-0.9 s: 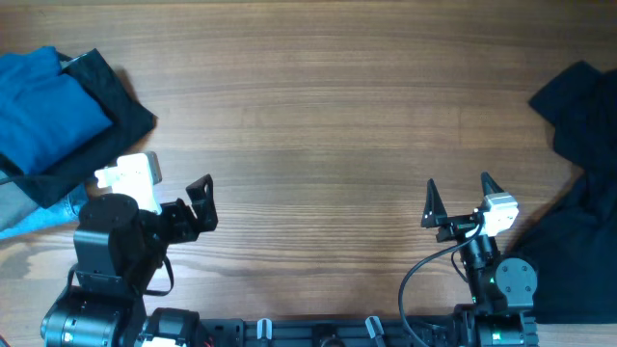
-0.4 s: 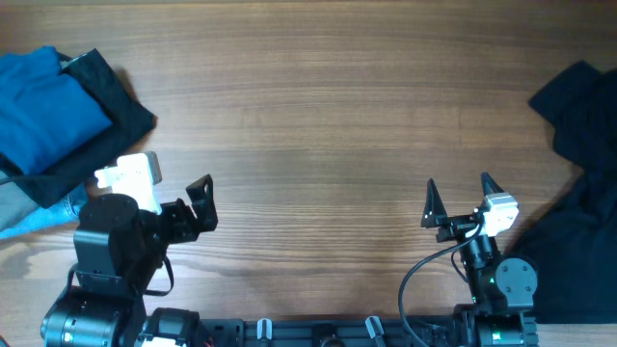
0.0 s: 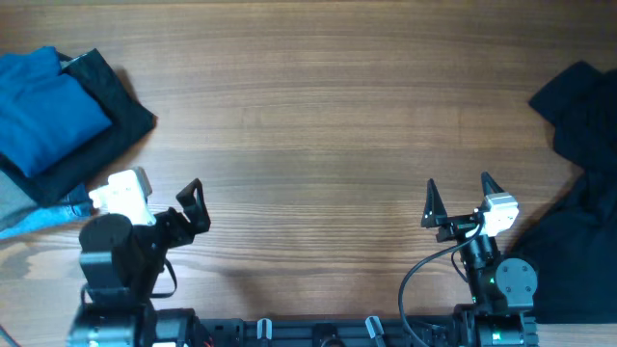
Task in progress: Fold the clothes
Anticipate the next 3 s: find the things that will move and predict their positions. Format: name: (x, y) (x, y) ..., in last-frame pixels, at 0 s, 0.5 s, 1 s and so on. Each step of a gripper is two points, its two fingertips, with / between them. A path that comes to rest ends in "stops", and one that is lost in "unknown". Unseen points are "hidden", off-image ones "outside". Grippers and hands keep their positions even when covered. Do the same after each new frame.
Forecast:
robot's left gripper: (146, 194)/(196, 181) (160, 181)/(207, 180) (147, 188)/(196, 181) stops

